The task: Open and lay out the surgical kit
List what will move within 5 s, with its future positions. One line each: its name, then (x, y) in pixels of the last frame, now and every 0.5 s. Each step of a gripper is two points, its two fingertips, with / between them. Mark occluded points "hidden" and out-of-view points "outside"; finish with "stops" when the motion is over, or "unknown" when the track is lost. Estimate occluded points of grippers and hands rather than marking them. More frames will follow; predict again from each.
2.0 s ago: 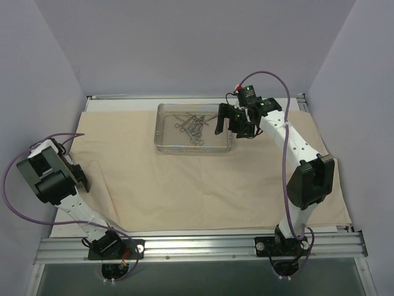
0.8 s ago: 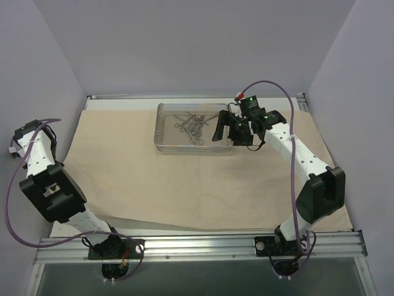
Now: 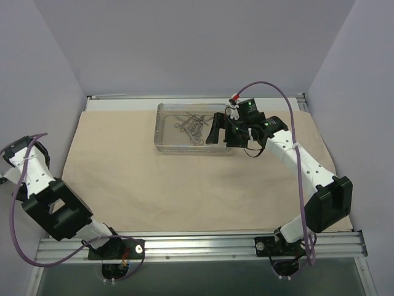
robot's left gripper: (47, 213)/(55, 201) (95, 154)/(95, 154) (116, 133)/(116, 133) (117, 136)/(117, 136) (118, 133)/(118, 133) (117, 132)/(117, 132) (103, 137)/(104, 136) (113, 137)/(116, 135) (119, 159)/(120, 158) (115, 162)/(116, 161) (114, 165)/(114, 165)
robot's right gripper: (206, 142)/(227, 145) (234, 132)/(251, 138) (266, 124)/(268, 125) (264, 126)/(265, 127) (264, 119)/(265, 120) (265, 117)/(267, 118) (269, 118)/(271, 118) (272, 131)/(274, 132) (276, 157)/(278, 158) (299, 180)/(300, 180) (267, 166)/(268, 166)

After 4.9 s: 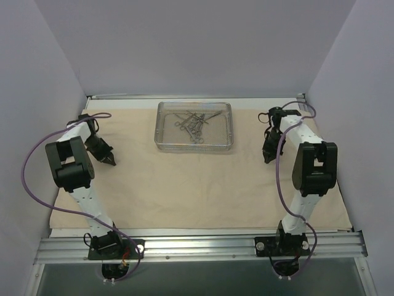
wire mesh tray: (194, 126) (194, 126) (194, 126) (197, 128) (201, 130) (202, 131) (199, 131) (195, 130) stops
steel ring-handled forceps: (186, 121) (186, 121) (186, 121) (189, 122) (192, 125) (194, 126) (191, 125) (187, 124) stops
pile of steel surgical instruments: (196, 125) (196, 125) (196, 125) (199, 127) (203, 129) (204, 130) (201, 130) (196, 129) stops
robot's left gripper: (115, 165)/(115, 165) (113, 166)/(113, 166) (112, 166)/(112, 166) (112, 166)/(112, 166) (112, 159)/(112, 159) (114, 155)/(114, 155) (107, 155)/(107, 155) (101, 156)/(101, 156) (102, 154)/(102, 154) (108, 151)/(110, 149) (114, 167)/(114, 167)
robot's right gripper: (267, 162)/(268, 162) (284, 189)/(286, 189) (275, 182)/(277, 183) (290, 193)/(292, 194) (273, 143)/(275, 144) (260, 146)/(261, 147) (250, 142)/(251, 143) (257, 143)/(259, 144) (265, 143)/(267, 144) (256, 149)/(258, 150) (227, 170)/(228, 170)

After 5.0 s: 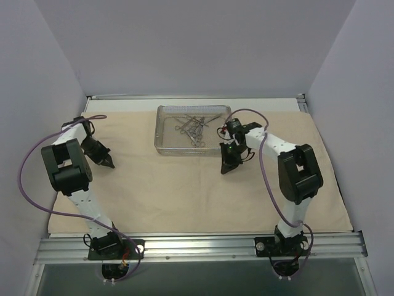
robot's left gripper: (114, 167)/(114, 167) (115, 172)/(115, 172) (111, 174)/(111, 174) (108, 166)/(109, 166) (109, 168)/(110, 167) (119, 162)/(120, 162) (120, 166)/(121, 166) (118, 166)/(118, 165) (116, 165)/(117, 165) (111, 158)/(120, 151) (128, 124)/(142, 116)
robot's right gripper: (223, 172)/(224, 172) (196, 195)/(198, 194) (202, 200)/(203, 200) (200, 190)/(201, 190) (212, 175)/(213, 175) (283, 179)/(285, 180) (289, 190)/(291, 191) (298, 175)/(300, 176) (303, 179)/(305, 180) (276, 129)/(287, 132) (248, 106)/(266, 115)

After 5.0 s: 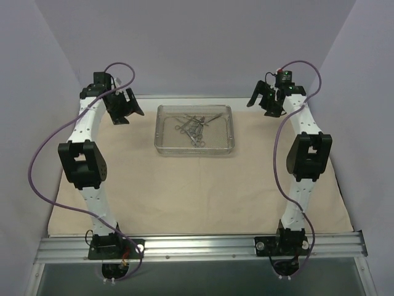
wire mesh tray: (195, 130) (195, 130) (195, 130) (195, 130) (193, 130) (197, 130) (212, 139) (223, 147) stops
steel ring-handled forceps: (187, 124) (187, 124) (187, 124) (187, 124) (186, 124) (189, 123) (214, 135) (232, 146) stops
pile of steel surgical instruments: (196, 129) (196, 129) (196, 129) (196, 129) (196, 129) (200, 129) (227, 143) (246, 153) stops
robot's left gripper: (129, 123)/(143, 115) (150, 118)/(160, 114) (152, 124)/(162, 121) (152, 125)/(158, 123) (158, 124)/(158, 124) (162, 116)/(162, 116) (182, 120)/(182, 120) (189, 126)/(189, 126) (187, 126)/(187, 126) (182, 127)/(192, 125) (188, 135)/(191, 135)
robot's right gripper: (247, 106)/(265, 114) (230, 111)/(244, 117) (226, 121)/(239, 125) (225, 123)/(235, 126) (226, 125)/(231, 127) (237, 132)/(238, 132) (259, 141)/(261, 142) (260, 147)/(271, 154) (255, 156)/(266, 161) (255, 155)/(263, 158) (258, 157)/(262, 158)

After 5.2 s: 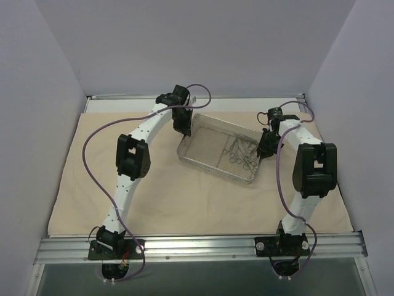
wire mesh tray: (221, 149) (239, 160) (252, 168) stops
steel ring-handled forceps: (232, 147) (249, 158) (261, 167) (260, 166) (260, 165) (260, 165) (260, 165) (260, 165) (260, 165) (259, 165) (256, 163)
pile of steel surgical instruments: (245, 154) (261, 167) (273, 178) stops
robot's left gripper: (189, 135)/(189, 135) (211, 132)/(211, 132) (223, 148)/(223, 148) (221, 143)/(229, 145) (209, 132)/(225, 133) (143, 127)/(156, 117) (145, 132)/(161, 127) (146, 142)/(161, 137) stops
robot's right gripper: (258, 156)/(262, 157) (282, 160)/(286, 162) (290, 185)/(294, 187) (289, 184)/(294, 188) (290, 156)/(312, 170) (282, 141)/(304, 154) (268, 154)/(281, 159) (264, 163)/(269, 166) (260, 161)/(267, 165) (259, 162)/(265, 166) (259, 163)/(262, 165)

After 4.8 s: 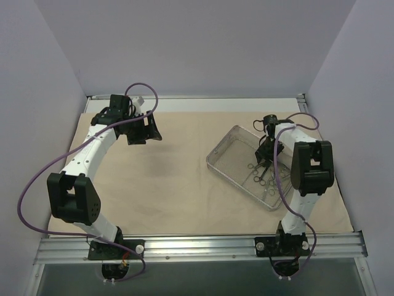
steel ring-handled forceps: (259, 164) (253, 161) (246, 156) (226, 141) (210, 137) (208, 136) (206, 138) (201, 138) (199, 137) (198, 135) (198, 134)
robot's left gripper: (146, 142)/(161, 138) (147, 142)/(163, 138) (158, 140)/(172, 137) (195, 145)/(205, 143) (197, 145)/(206, 143) (198, 147)/(208, 145) (206, 145)/(206, 145) (199, 145)/(199, 145) (198, 145)/(198, 145) (198, 142)/(198, 142) (198, 141)/(198, 141)
robot's right gripper: (259, 163)/(264, 166) (258, 162)/(261, 164) (249, 155)/(252, 156) (222, 134)/(225, 135) (208, 135)/(211, 135) (205, 133)/(208, 133) (204, 133)/(207, 134) (195, 130)/(206, 131) (193, 133)/(202, 133) (193, 135)/(199, 135) (192, 135)/(199, 135)

